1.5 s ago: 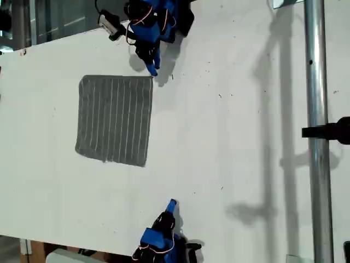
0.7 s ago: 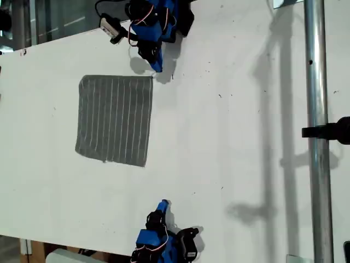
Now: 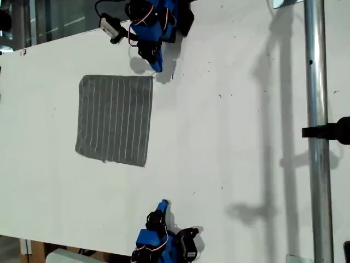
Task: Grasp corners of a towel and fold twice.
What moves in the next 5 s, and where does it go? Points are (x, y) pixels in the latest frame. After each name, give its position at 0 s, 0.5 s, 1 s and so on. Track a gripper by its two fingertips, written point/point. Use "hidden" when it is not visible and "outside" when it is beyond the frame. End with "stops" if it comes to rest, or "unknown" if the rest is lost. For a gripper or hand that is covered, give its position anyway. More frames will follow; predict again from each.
robot's left gripper: (166, 199)/(166, 200) (166, 199)/(166, 200) (166, 199)/(166, 200) (166, 199)/(166, 200) (166, 199)/(166, 200) (166, 200)/(166, 200) (166, 199)/(166, 199) (148, 195)/(148, 195) (132, 174)/(130, 177) (124, 167)/(116, 176) (132, 157)/(124, 165)
robot's right gripper: (159, 68)/(159, 68) (155, 69)/(155, 68) (121, 73)/(121, 72) (117, 75)/(112, 62) (134, 80)/(129, 66) (139, 79)/(135, 66) (143, 83)/(142, 82) stops

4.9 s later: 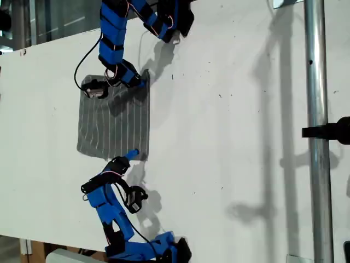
grey striped towel: (114, 117) (114, 118) (114, 118) (117, 119) (137, 122) (151, 124) (146, 123) (137, 120) (132, 120) (134, 121) (137, 123)
robot's left gripper: (129, 158)/(122, 166) (138, 151)/(131, 158) (140, 157)/(136, 161) (142, 161)/(141, 161) (161, 165)/(161, 165) (175, 181)/(175, 181) (156, 166)/(156, 166) (125, 155)/(124, 155) (120, 157)/(119, 157) (140, 155)/(140, 156) (132, 161)/(132, 161)
robot's right gripper: (142, 82)/(142, 82) (142, 82)/(142, 82) (142, 82)/(142, 82) (142, 83)/(142, 83) (158, 85)/(158, 84) (179, 82)/(178, 82) (161, 83)/(161, 82) (126, 75)/(126, 75) (125, 81)/(125, 81) (141, 81)/(141, 81) (136, 82)/(136, 82)

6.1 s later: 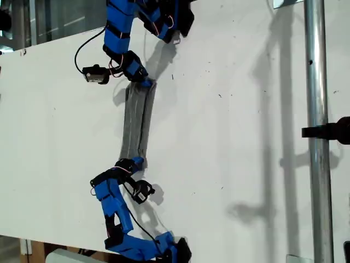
grey striped towel: (137, 123) (137, 123) (137, 123) (137, 123) (138, 121) (141, 116) (146, 111) (146, 117) stops
robot's left gripper: (139, 166)/(135, 172) (125, 171)/(119, 179) (157, 189)/(152, 193) (170, 197)/(167, 199) (174, 196)/(171, 198) (174, 196)/(171, 198) (174, 196)/(172, 198) (174, 196)/(172, 198) (175, 196)/(173, 198) (176, 199)/(175, 203) (180, 202)/(178, 204)
robot's right gripper: (147, 77)/(145, 70) (133, 68)/(134, 55) (143, 66)/(149, 49) (148, 71)/(154, 51) (140, 87)/(146, 73) (142, 86)/(142, 86) (139, 82)/(140, 81) (134, 119)/(135, 118) (109, 131)/(112, 127) (128, 93)/(128, 93) (155, 69)/(157, 67)

